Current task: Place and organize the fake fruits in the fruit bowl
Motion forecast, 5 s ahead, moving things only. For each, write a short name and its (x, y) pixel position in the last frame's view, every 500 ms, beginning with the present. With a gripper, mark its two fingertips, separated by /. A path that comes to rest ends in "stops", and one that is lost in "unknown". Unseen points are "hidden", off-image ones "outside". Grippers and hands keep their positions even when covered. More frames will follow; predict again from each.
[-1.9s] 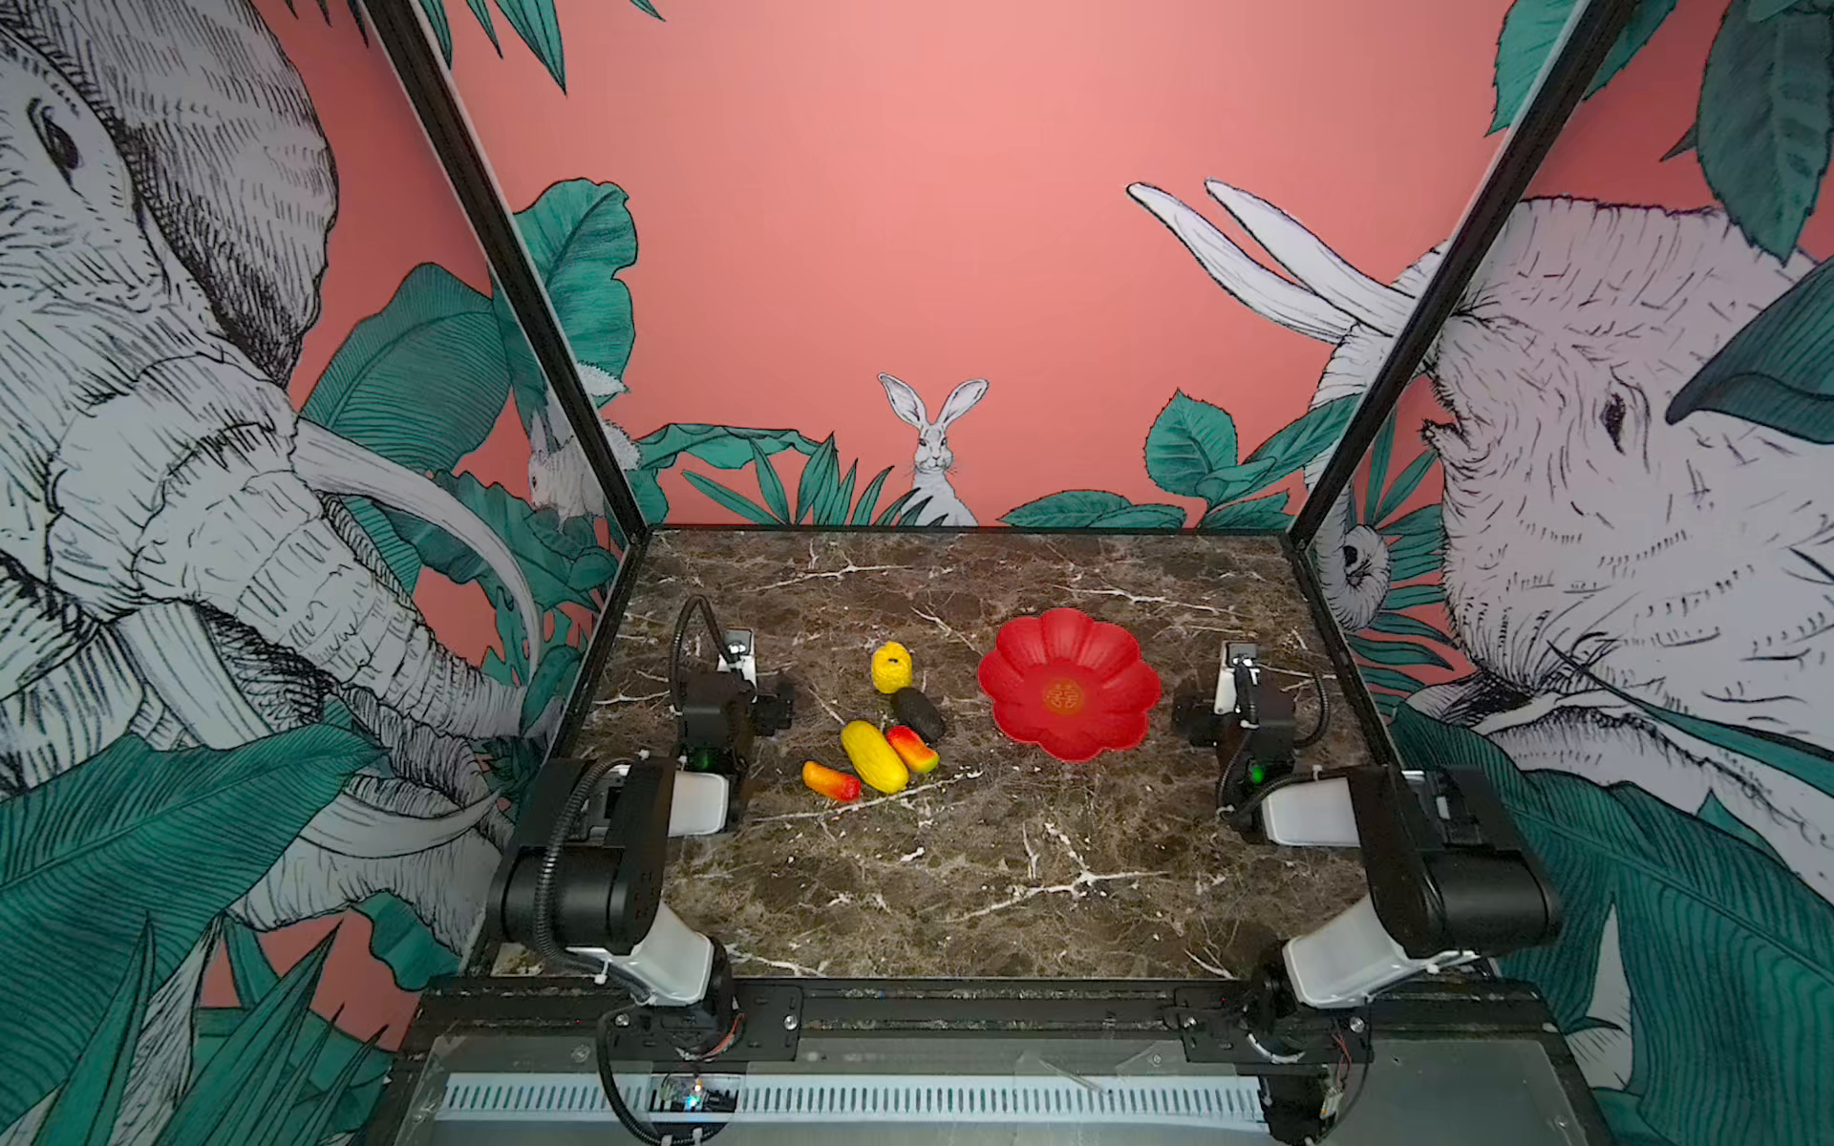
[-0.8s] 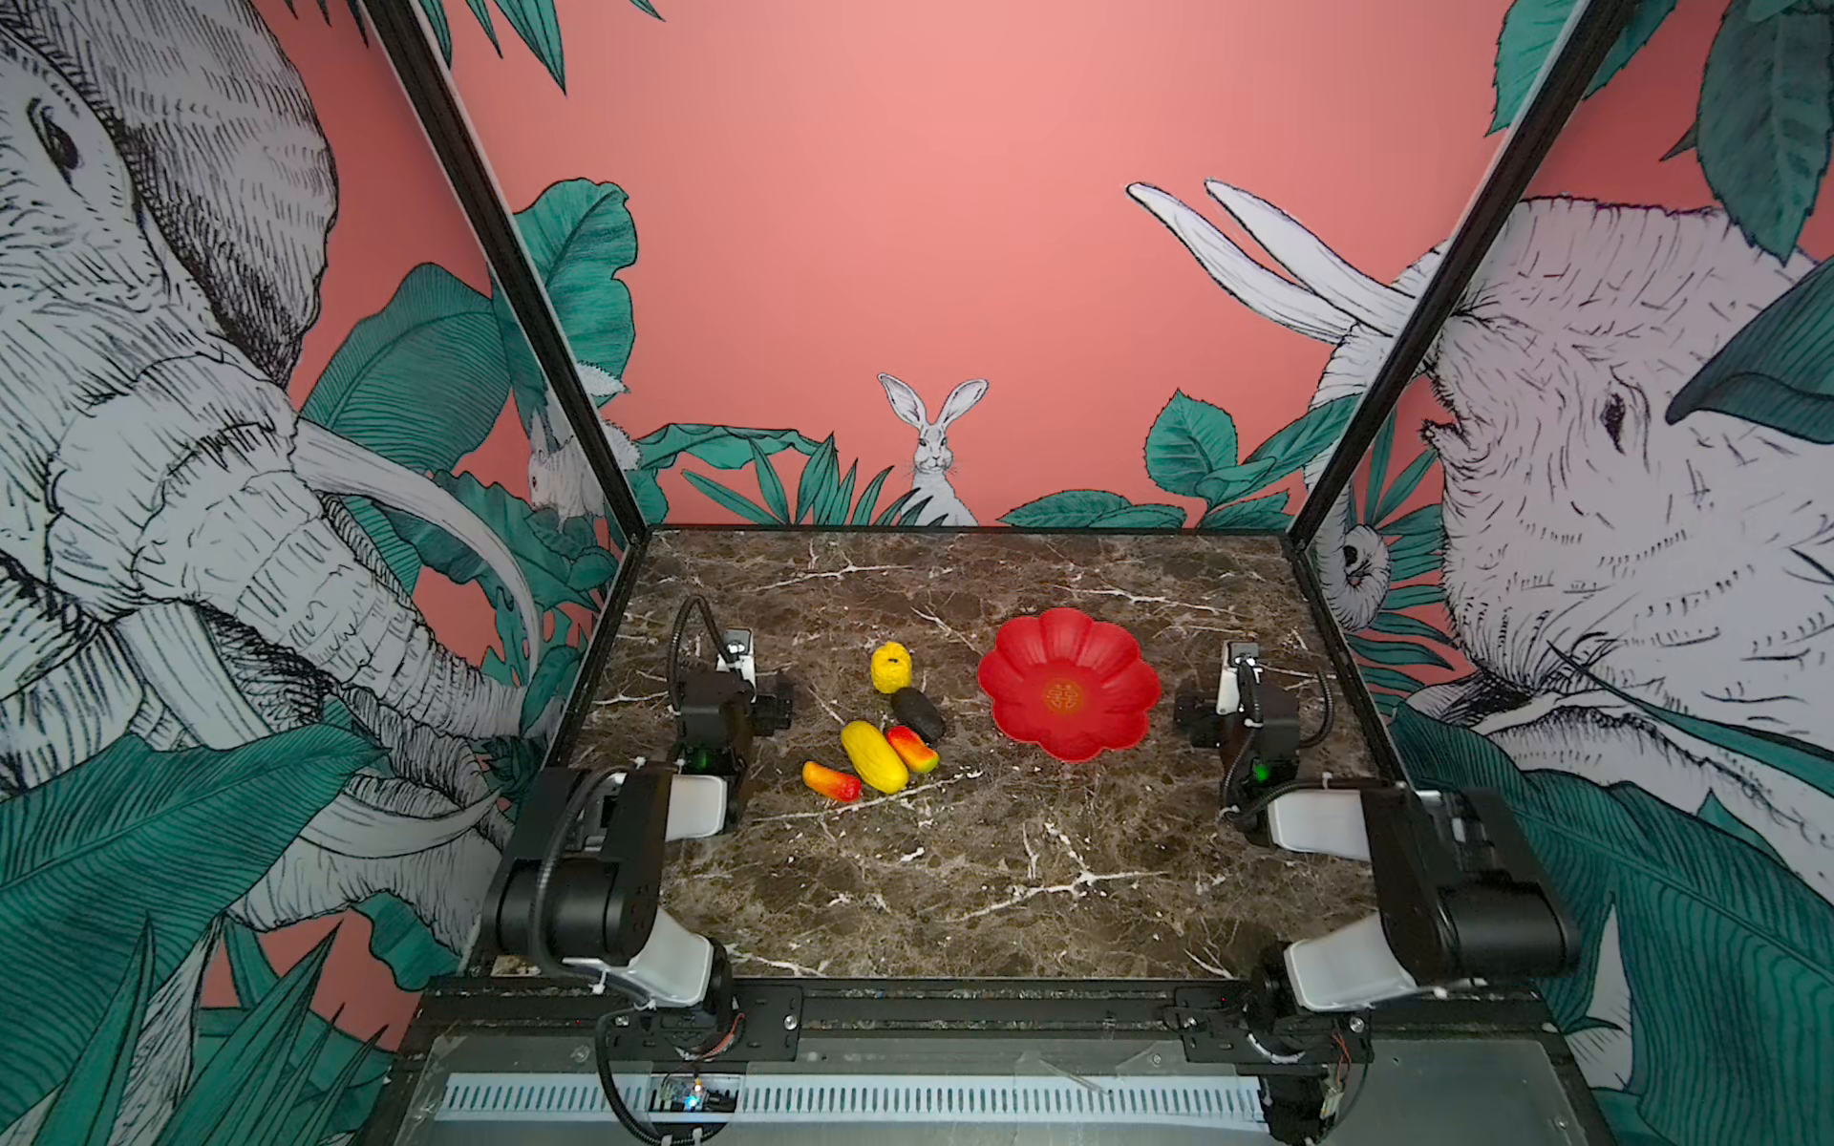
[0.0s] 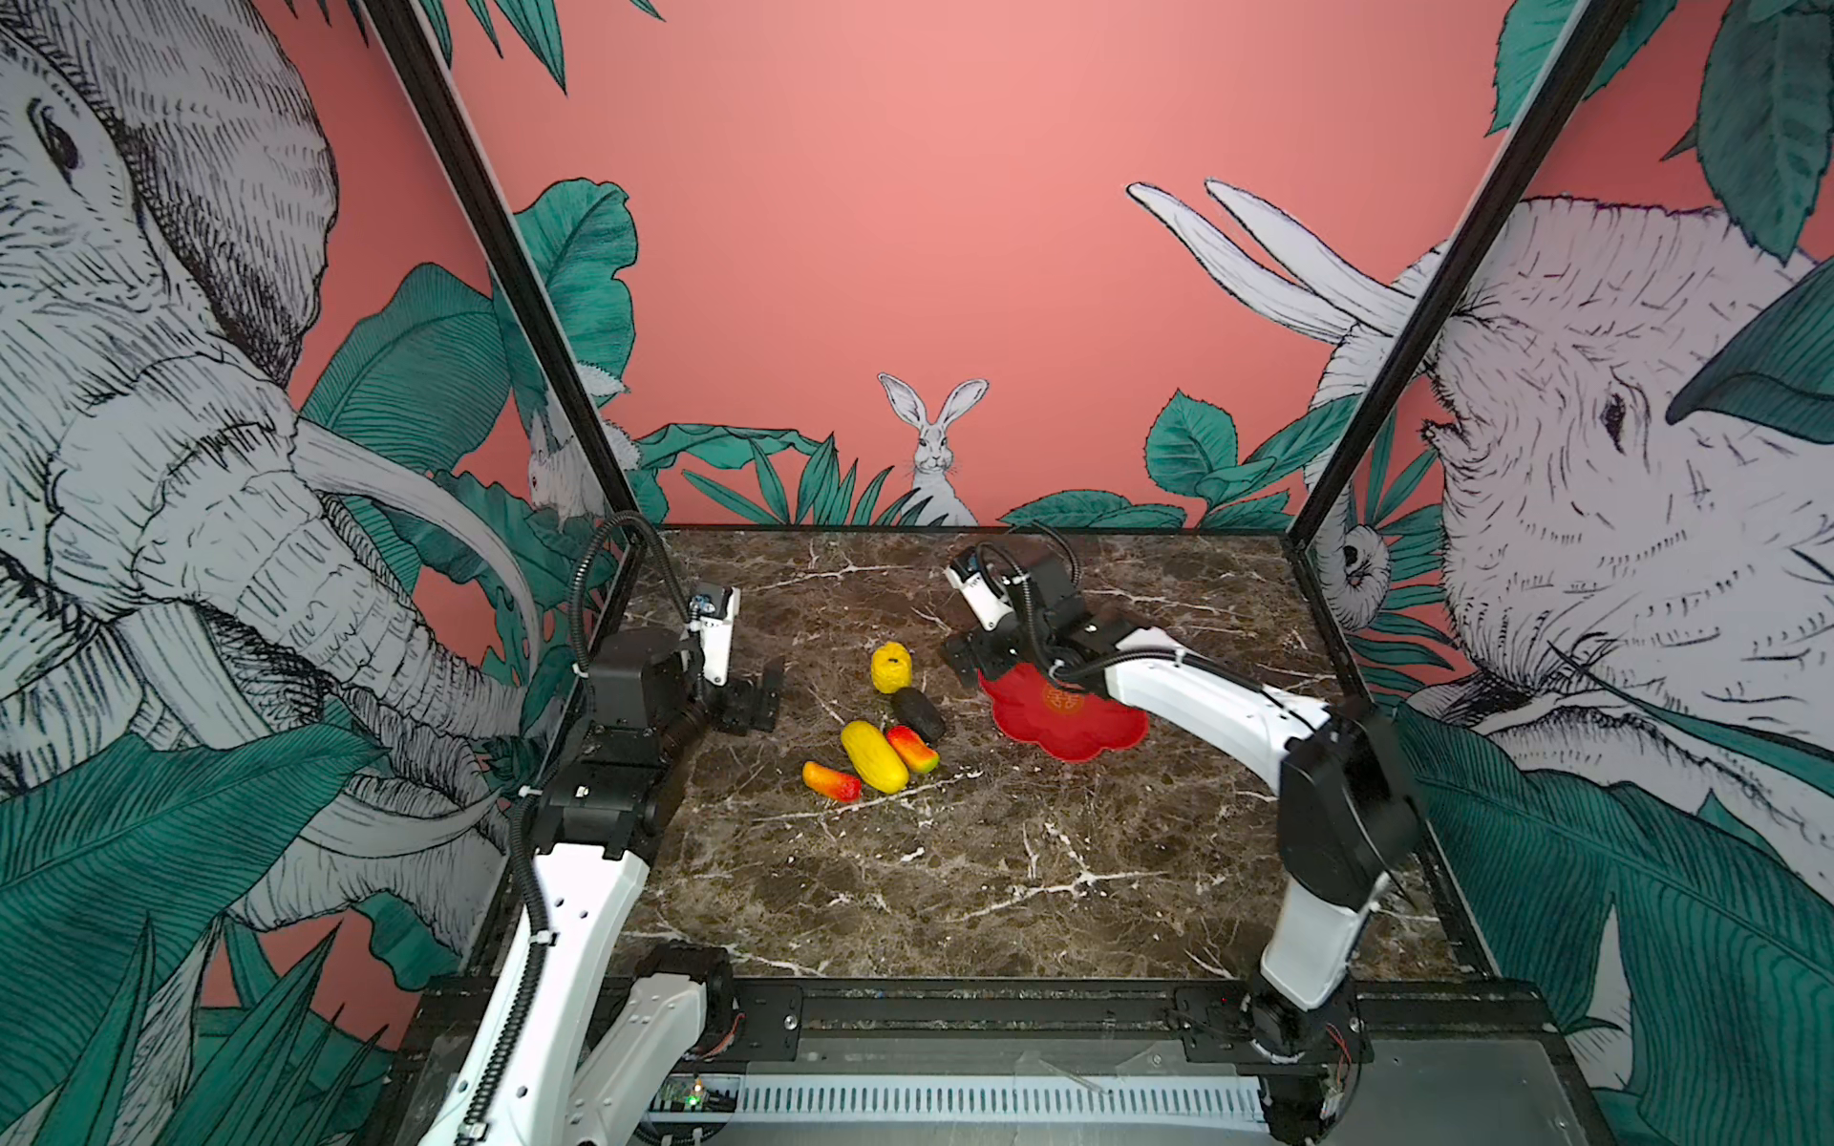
round yellow fruit: (891, 668) hidden hidden (894, 668) (1044, 590) (1083, 666) (1080, 675) (1076, 682) (1075, 675) stops
right gripper: (949, 662)/(974, 636) (898, 675)/(930, 649) (874, 682)/(906, 656) (880, 673)/(908, 653) (1038, 606)/(1061, 578) (1072, 674)/(1094, 649) (1070, 682)/(1093, 658) (1068, 688)/(1091, 665) (1062, 683)/(1092, 658) (1059, 669)/(1097, 645) (1036, 668)/(1073, 644)

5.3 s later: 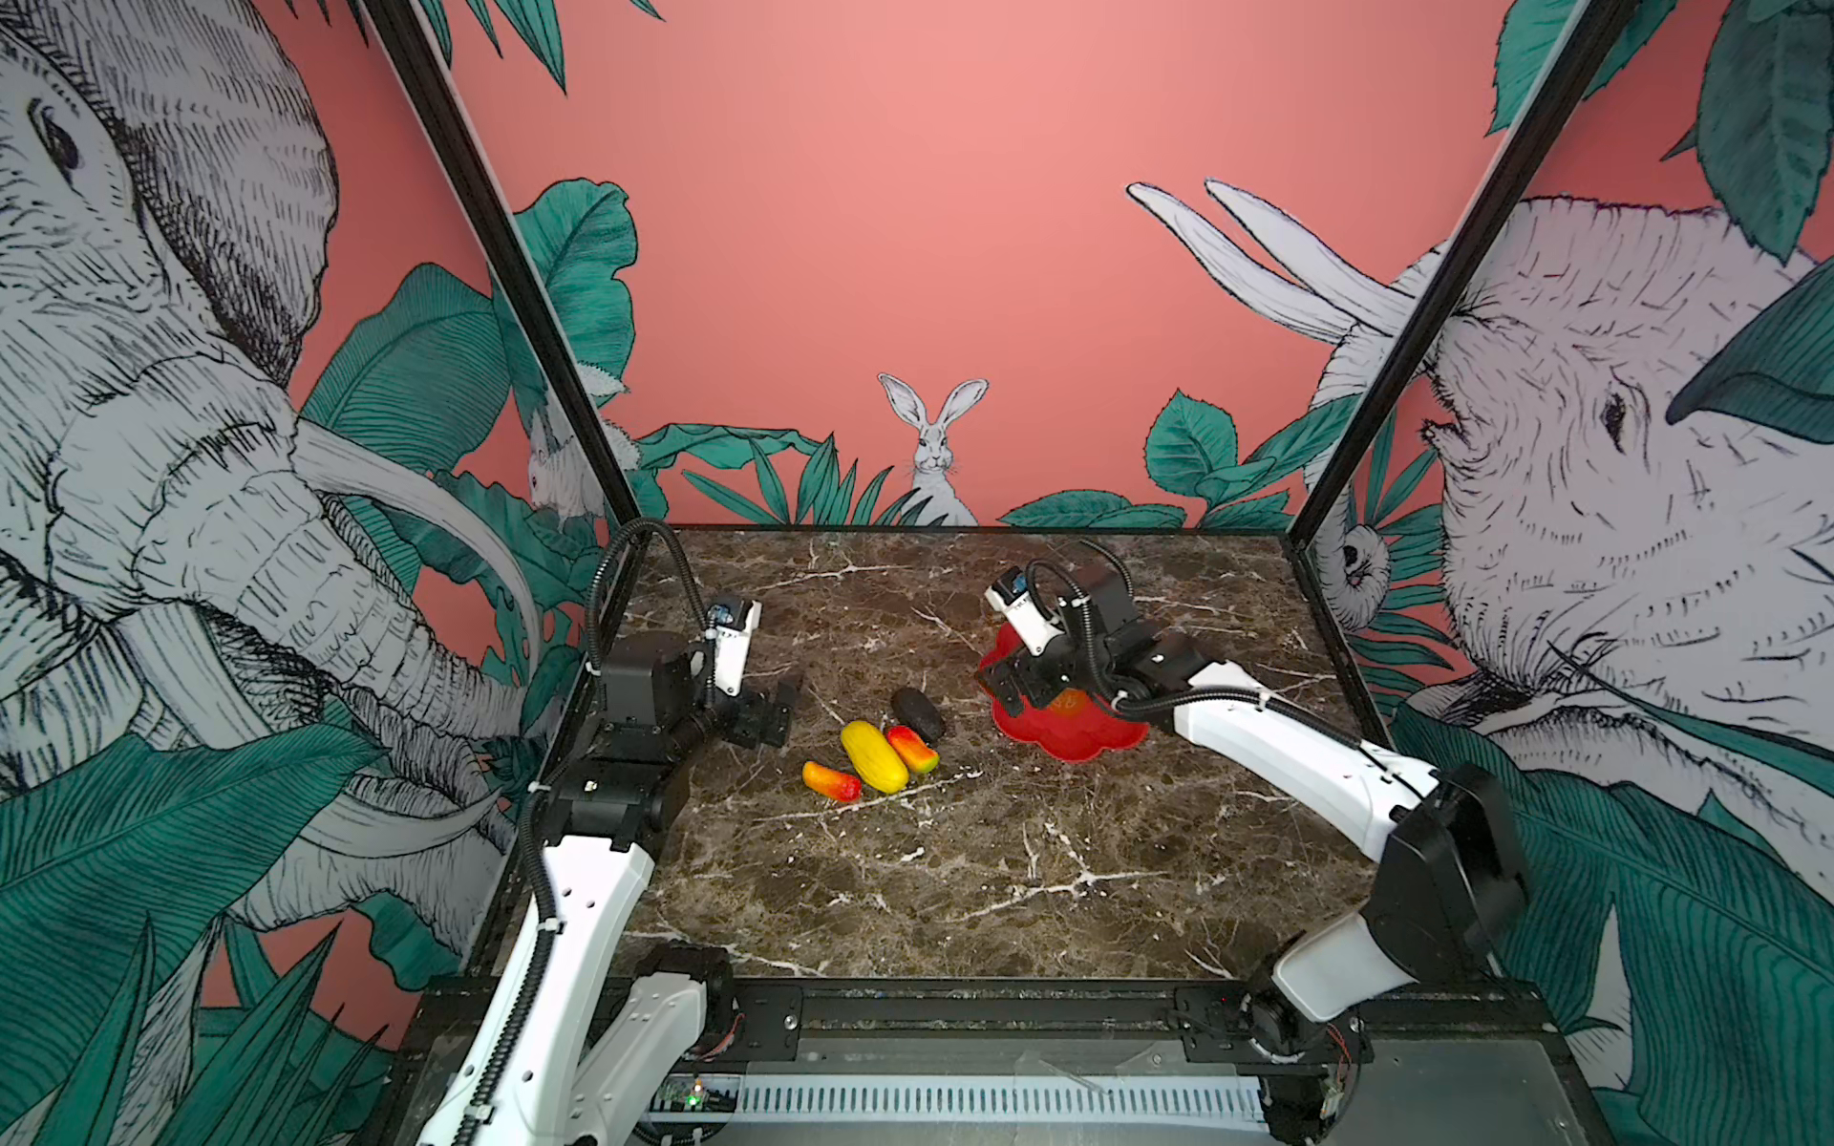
dark avocado: (917, 713) (917, 713) (917, 713) (918, 712) (920, 711) (941, 681) (989, 674) (1035, 691) stops
right gripper: (983, 690)/(1017, 665) (927, 729)/(959, 700) (911, 732)/(944, 702) (906, 726)/(935, 701) (906, 719)/(931, 699) (930, 693)/(955, 672) (979, 686)/(1006, 664) (1024, 700)/(1052, 680) (1026, 702)/(1055, 682) (1022, 701)/(1056, 680) (1013, 695)/(1056, 673)

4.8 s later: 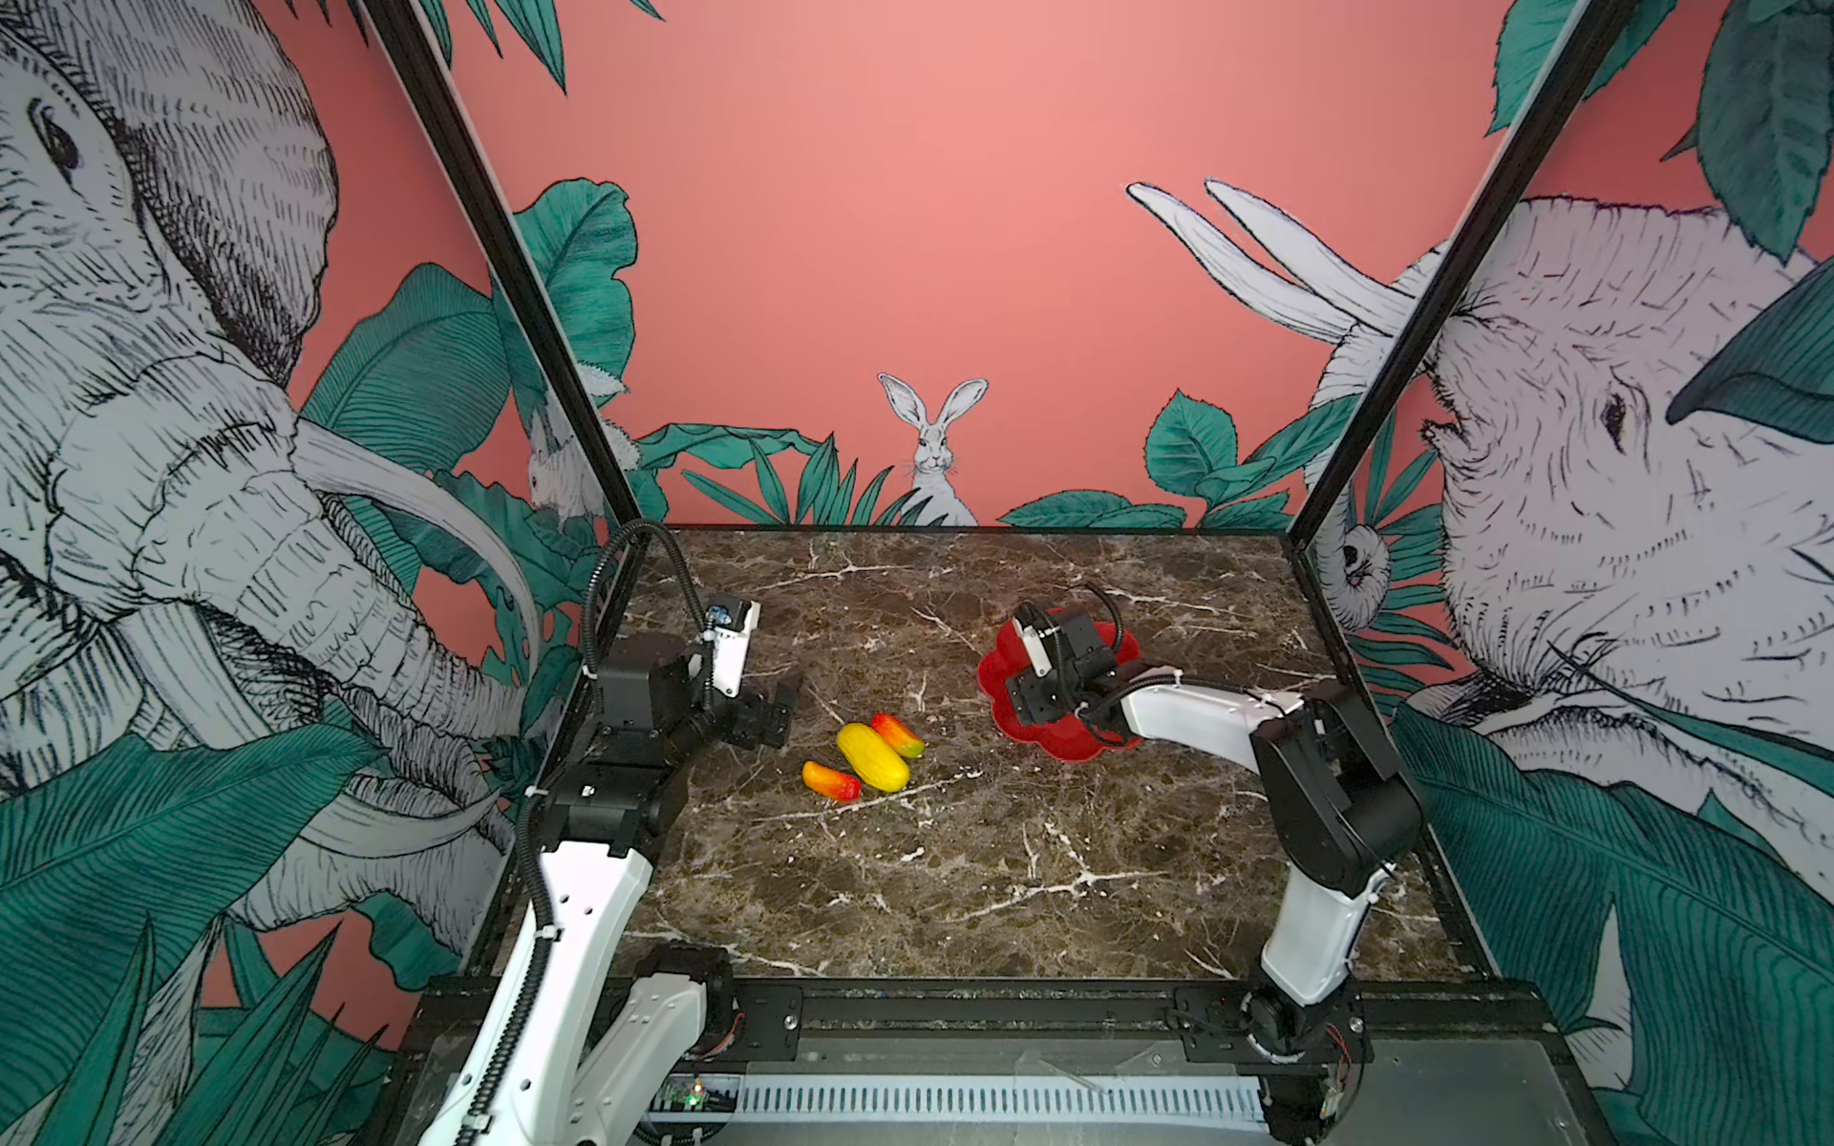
long yellow fruit: (874, 756) (874, 756) (872, 756) (871, 756) (865, 756) (870, 750) (986, 665) (1115, 670) (1117, 673) (1105, 685) (1097, 685)
right gripper: (1014, 699)/(1057, 676) (982, 708)/(1023, 683) (919, 739)/(955, 711) (860, 768)/(891, 736) (857, 770)/(888, 739) (868, 759)/(891, 736) (988, 679)/(1014, 657) (1103, 687)/(1133, 674) (1103, 685)/(1134, 674) (1091, 690)/(1123, 682) (1083, 689)/(1124, 681)

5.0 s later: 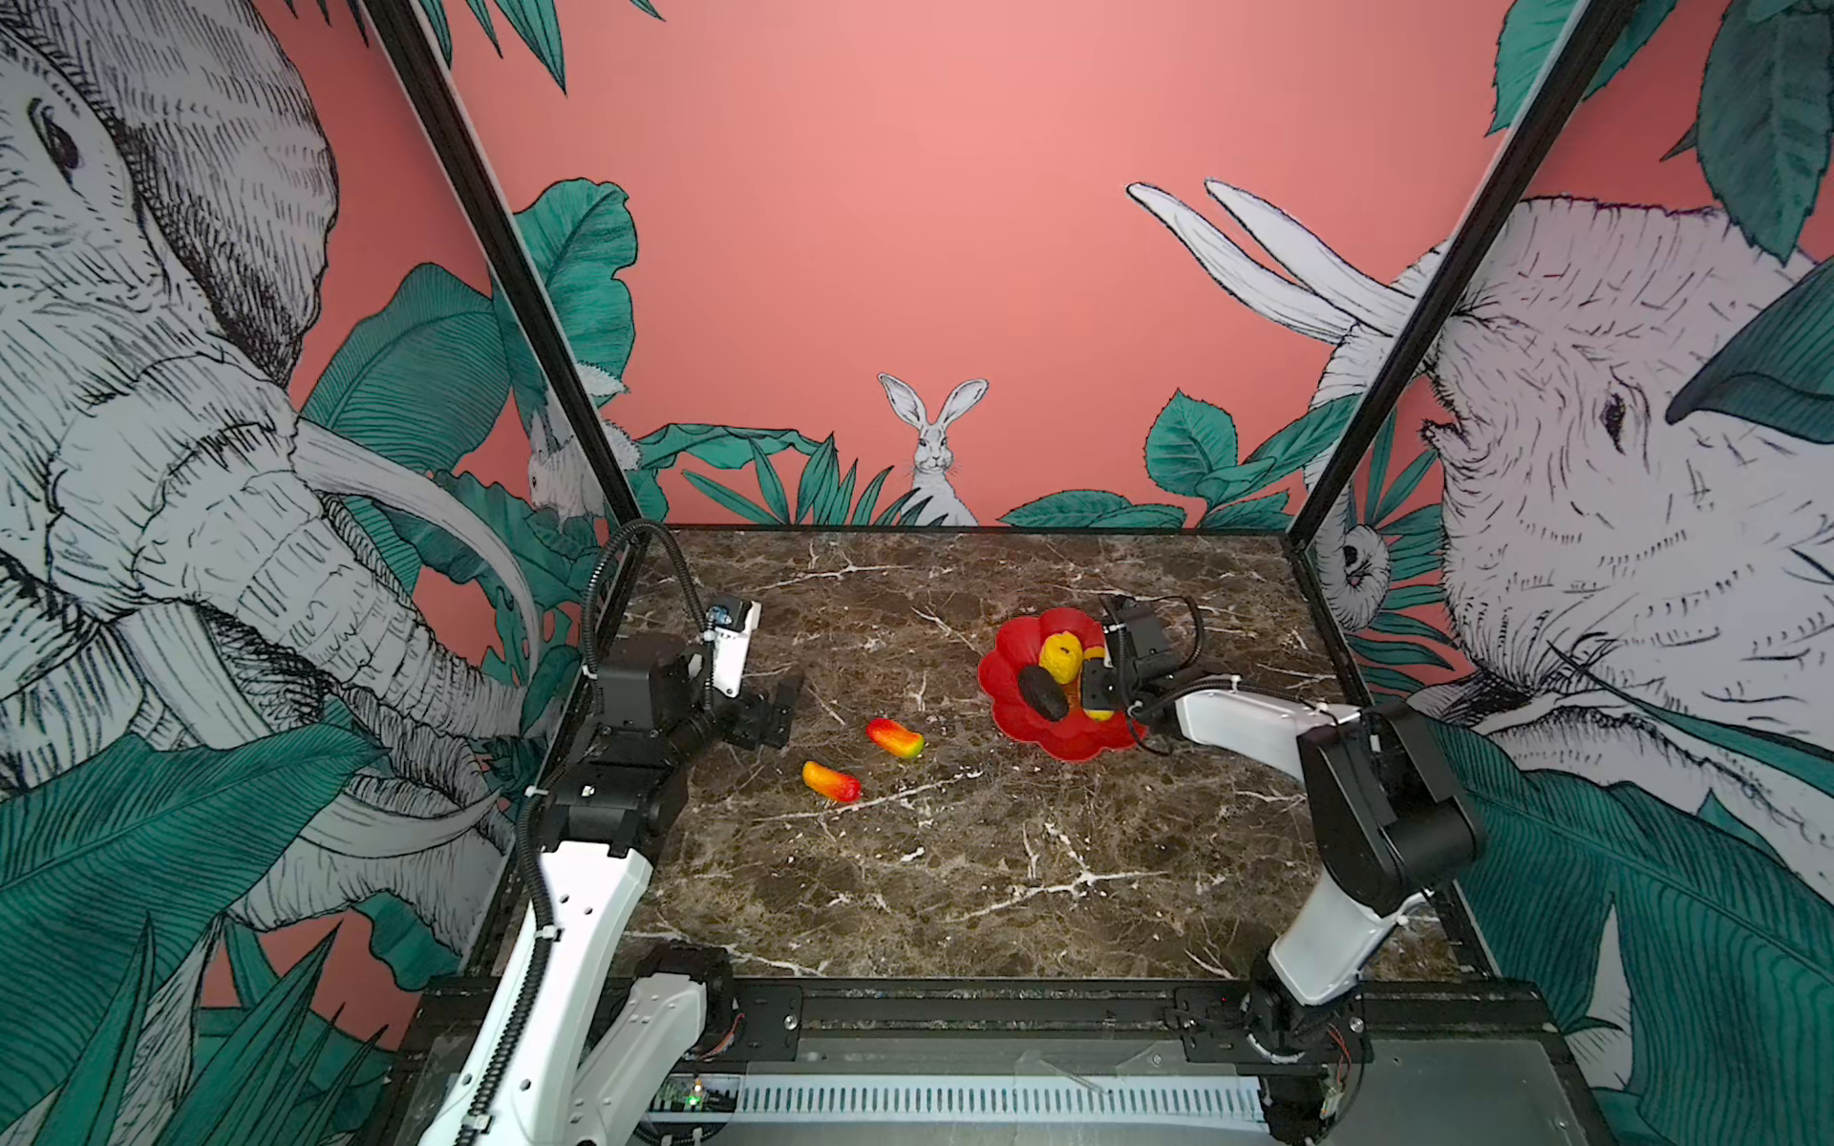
red-yellow mango: (897, 736) (897, 736) (896, 736) (894, 736) (899, 732) (922, 724) (1016, 707) (1031, 709) (1027, 711) (1026, 711) hidden
right gripper: (1083, 690)/(1123, 682) (1086, 673)/(1129, 665) (998, 689)/(1036, 671) (886, 746)/(921, 716) (885, 746)/(912, 720) (915, 735)/(936, 715) (1008, 716)/(1030, 696) (1022, 716)/(1045, 698) (1014, 712)/(1048, 690) (942, 733)/(976, 707) (843, 786)/(870, 756)

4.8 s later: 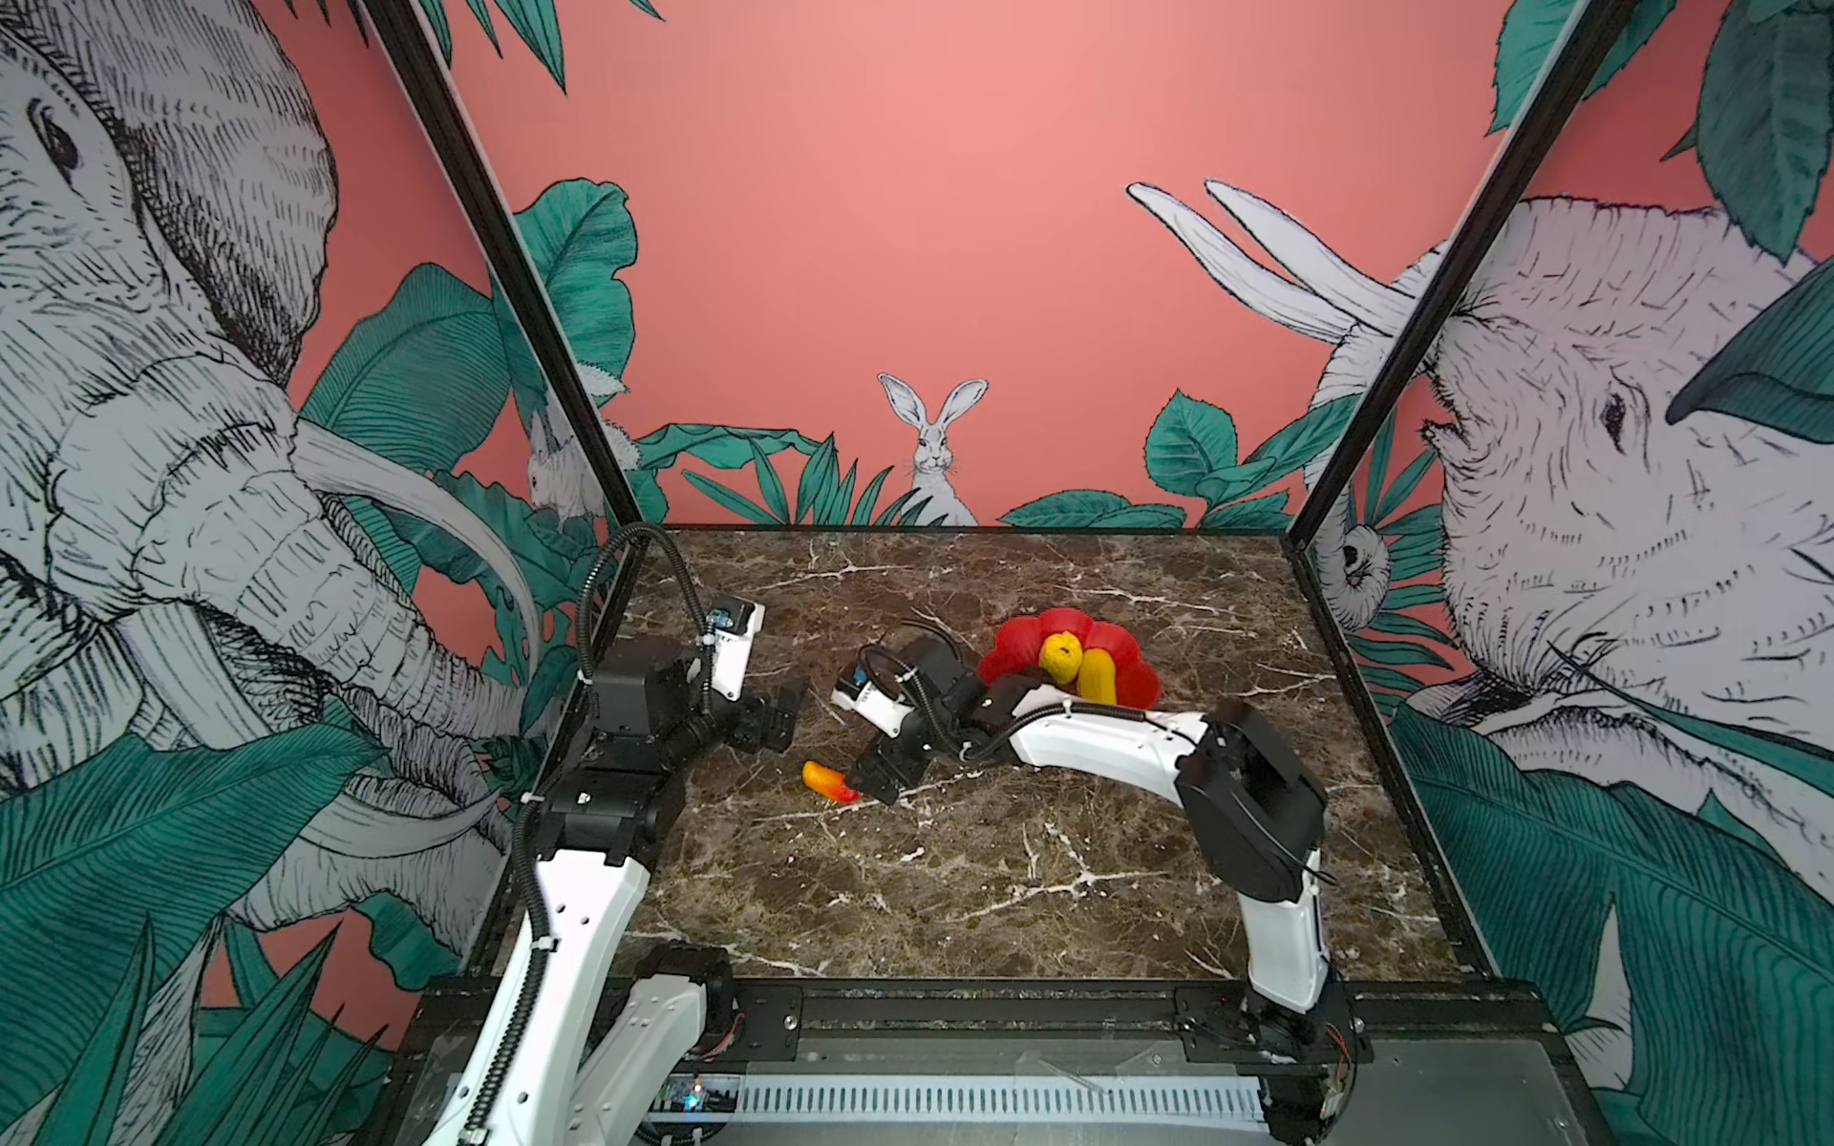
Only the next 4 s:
orange-red mango: (831, 782) (829, 780) (841, 775) (865, 768) hidden hidden hidden hidden (1077, 711)
right gripper: (851, 785)/(880, 753) (831, 789)/(856, 761) (834, 787)/(855, 762) (877, 775)/(895, 753) (950, 752)/(972, 734) (1023, 730)/(1049, 716) (1083, 717)/(1108, 706) (1125, 721)/(1142, 711) (1167, 724)/(1176, 715)

